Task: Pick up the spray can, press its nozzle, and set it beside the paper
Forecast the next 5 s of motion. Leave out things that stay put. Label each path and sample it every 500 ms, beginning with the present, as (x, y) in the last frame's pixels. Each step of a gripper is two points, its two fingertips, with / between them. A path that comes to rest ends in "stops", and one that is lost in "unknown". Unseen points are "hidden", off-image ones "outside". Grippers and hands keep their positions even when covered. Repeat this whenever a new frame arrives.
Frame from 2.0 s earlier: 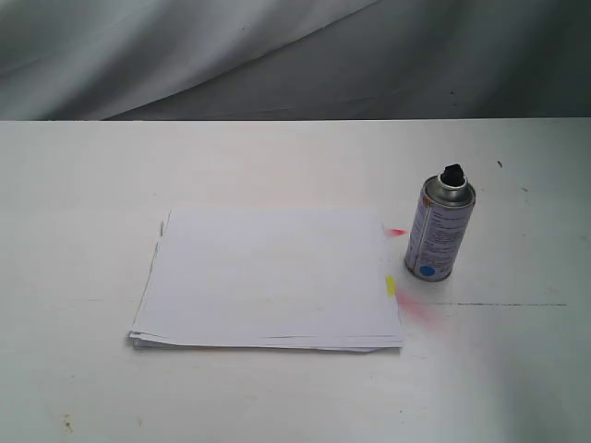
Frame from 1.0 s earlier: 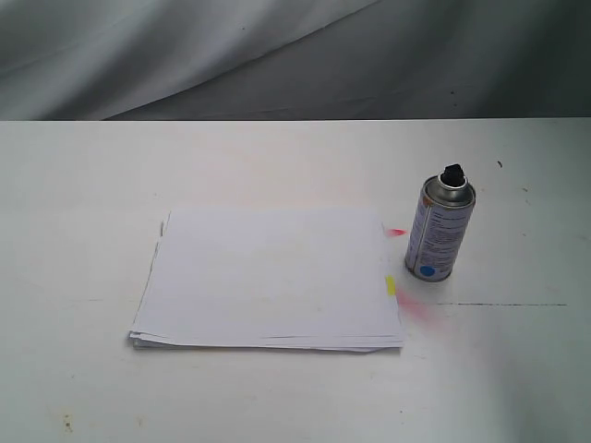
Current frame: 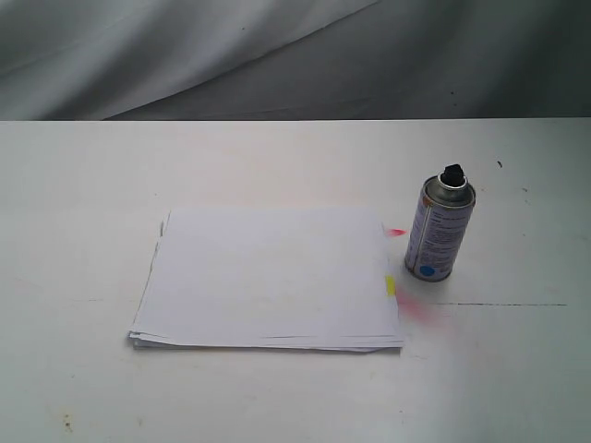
spray can with black nozzle: (440, 226) (440, 226) (440, 226) (440, 226) (440, 226) (440, 226) (440, 226) (440, 226) (440, 224) (444, 220) (459, 205)
robot's right gripper: outside (469, 225)/(469, 225) (457, 260)/(457, 260) (444, 267)/(484, 261) (423, 269)/(506, 257) (412, 250)/(492, 240) (393, 239)/(467, 229) (392, 234)/(465, 225) (410, 232)/(456, 224) (413, 234)/(460, 228) (407, 238)/(456, 226)

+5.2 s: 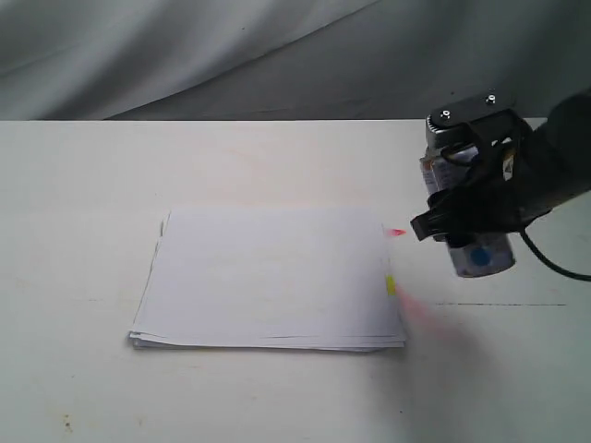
spray can with black nozzle: (464, 199) (424, 169) (348, 168) (335, 182) (338, 196) (338, 196) (338, 196) (338, 195) (340, 193) (344, 191) (344, 189)
robot's left gripper: outside outside outside outside outside outside outside outside (35, 132)/(35, 132) (135, 142)/(135, 142) (198, 173)/(198, 173)
robot's right gripper: (437, 231)/(487, 211) (390, 178)/(423, 129) (330, 208)/(349, 155) (324, 217)/(336, 166) (342, 227)/(353, 176) (342, 227)/(353, 176) (342, 227)/(353, 176) (343, 224)/(354, 173) (345, 223)/(356, 172) (350, 220)/(361, 169) (350, 217)/(360, 166)

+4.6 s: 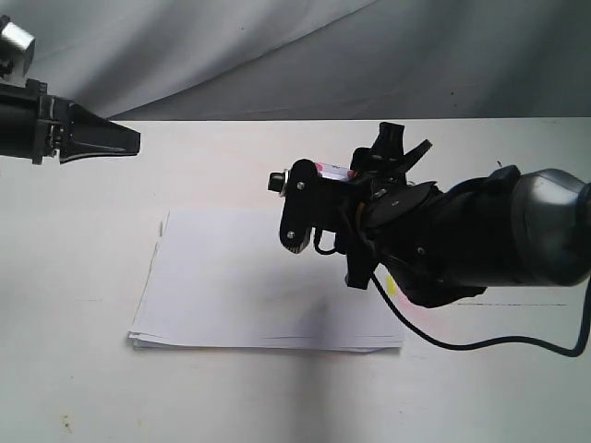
robot's left gripper: (139, 144)/(139, 144) (211, 174)/(211, 174) (238, 171)/(238, 171) (255, 166)/(255, 166) (255, 184)/(255, 184) (249, 188)/(249, 188) (246, 176)/(246, 176) (263, 180)/(263, 180) (268, 181)/(268, 181) (268, 175)/(268, 175) (267, 175)/(267, 175)

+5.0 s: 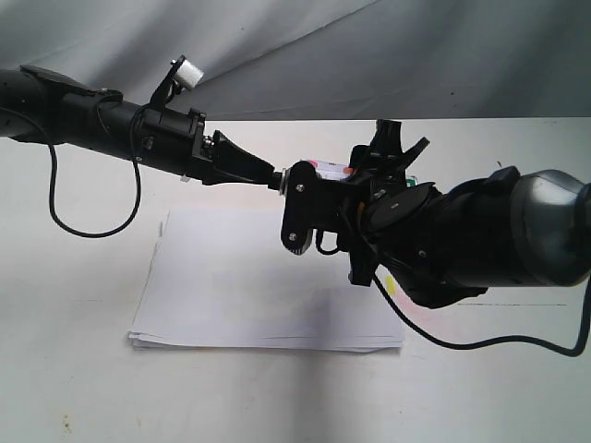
spray can with black nozzle: (345, 188) (344, 189) (340, 191) (402, 162) (482, 125) (533, 196) (549, 189) (478, 171) (448, 162) (470, 177) (484, 190)
robot's left gripper: (267, 175)/(267, 175) (267, 175)/(267, 175) (237, 177)/(237, 177) (196, 171)/(196, 171) (196, 171)/(196, 171) (197, 168)/(197, 168) (198, 165)/(198, 165) (198, 164)/(198, 164) (196, 171)/(196, 171) (196, 173)/(196, 173) (197, 140)/(197, 140)
robot's right gripper: (351, 217)/(360, 165) (351, 217)/(360, 165) (348, 218)/(357, 167) (348, 219)/(357, 167) (418, 107)/(486, 71) (486, 206)/(559, 199) (498, 205)/(572, 201) (444, 197)/(509, 190) (413, 177)/(476, 171) (454, 191)/(515, 189) (452, 209)/(511, 206)

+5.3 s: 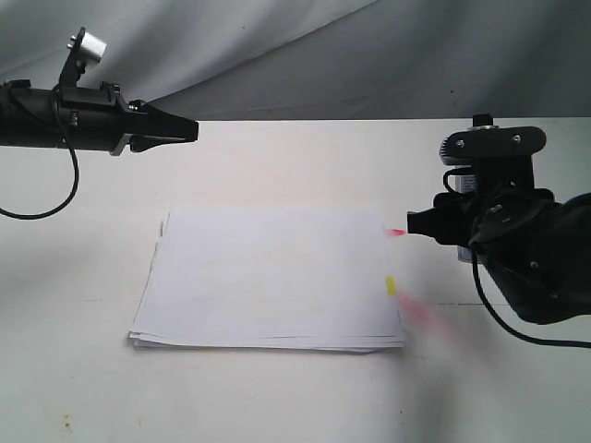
spray can with black nozzle: (482, 193) (496, 182) (469, 128) (437, 132) (449, 194) (451, 202) (453, 209) (459, 217) (465, 224) stops
robot's right gripper: (452, 209)/(511, 206) (464, 199)/(524, 197) (441, 127)/(502, 118) (394, 148)/(441, 135) (423, 200)/(470, 191) (425, 211)/(472, 203) (424, 221)/(471, 211) (424, 221)/(470, 211) (418, 222)/(476, 209) (415, 223)/(479, 209) (433, 178)/(507, 163)

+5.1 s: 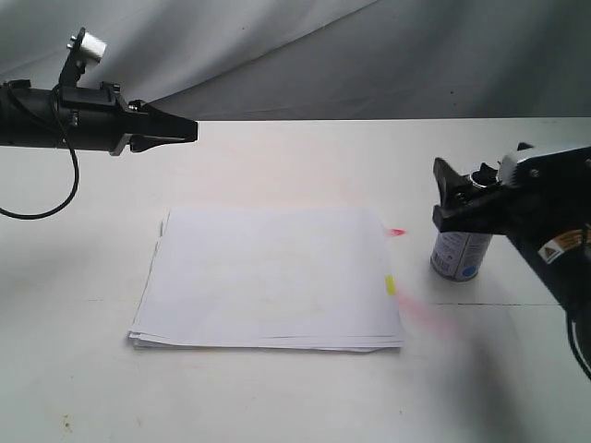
robot's left gripper: (193, 131)/(193, 131) (193, 131)/(193, 131) (193, 131)/(193, 131) (169, 92)/(169, 92) outside outside outside outside outside stops
robot's right gripper: (442, 162)/(520, 147) outside outside outside outside outside outside outside outside outside outside

